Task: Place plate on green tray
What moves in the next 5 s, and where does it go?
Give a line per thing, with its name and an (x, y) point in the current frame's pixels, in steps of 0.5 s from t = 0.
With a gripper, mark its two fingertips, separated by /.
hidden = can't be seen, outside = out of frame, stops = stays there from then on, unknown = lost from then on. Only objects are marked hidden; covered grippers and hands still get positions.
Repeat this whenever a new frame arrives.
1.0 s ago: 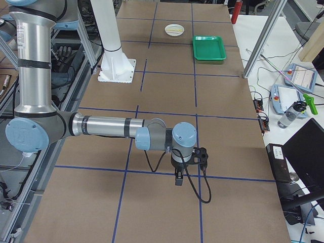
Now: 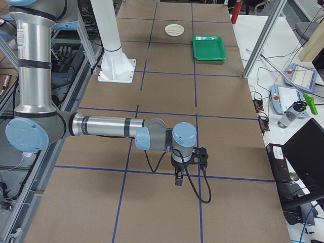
white plate with yellow utensil: (174, 30) (174, 30) (174, 30) (174, 30) (174, 30) (175, 30) (176, 30) (193, 35) (206, 41) (208, 46) (208, 48)
right gripper: outside outside (177, 22)/(177, 20) (177, 24)/(177, 23) (176, 26)/(176, 25) (177, 26)/(177, 25) (178, 25)/(178, 24) (193, 30)/(193, 29) (205, 36)/(205, 35) (208, 39)/(208, 37) (205, 34)/(205, 32)

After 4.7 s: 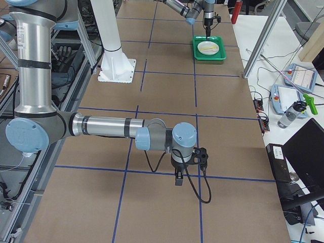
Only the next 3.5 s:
right gripper: (208, 41)/(208, 38) (203, 30)/(203, 27) outside outside outside outside outside outside

